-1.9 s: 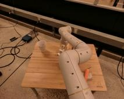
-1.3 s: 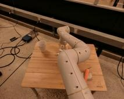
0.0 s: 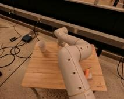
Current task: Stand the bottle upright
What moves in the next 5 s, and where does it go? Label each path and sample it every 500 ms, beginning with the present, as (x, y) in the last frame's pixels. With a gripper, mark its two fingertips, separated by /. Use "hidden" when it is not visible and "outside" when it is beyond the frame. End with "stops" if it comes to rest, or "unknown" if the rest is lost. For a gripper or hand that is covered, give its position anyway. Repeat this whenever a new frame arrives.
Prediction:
small white-labelled plastic bottle: (62, 50) (62, 50) (61, 49) (60, 48) (59, 47) (60, 46) (60, 44) (62, 43) (62, 43) (61, 46) (59, 47)
robot's right gripper: (59, 50)/(66, 52) (62, 51)/(63, 52) (62, 50)/(62, 50) (62, 48)/(62, 49) (61, 48)/(61, 48) (60, 48)/(61, 49) (62, 45)/(62, 46) (63, 44)/(64, 45) (63, 45)/(63, 46) (61, 49)/(61, 49) (59, 50)/(59, 51)

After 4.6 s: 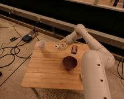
small white-labelled plastic bottle: (60, 47) (59, 47) (57, 48) (57, 48) (57, 49) (58, 50) (59, 51) stops
robot's right gripper: (60, 49)/(61, 50) (59, 50)/(59, 51) (58, 50)/(58, 51) (58, 50)/(58, 51) (57, 50)/(58, 50) (58, 51)/(58, 52) (59, 51)/(59, 52) (59, 51)/(59, 54) (59, 48)/(60, 57) (59, 48)/(61, 58) (60, 47)/(61, 57)

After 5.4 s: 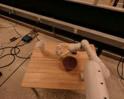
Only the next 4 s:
robot's right gripper: (60, 47)/(61, 57) (60, 45)/(62, 55) (58, 42)/(62, 53) (55, 42)/(61, 53) (53, 42)/(62, 51) (52, 42)/(63, 49) (52, 42)/(64, 48) stops

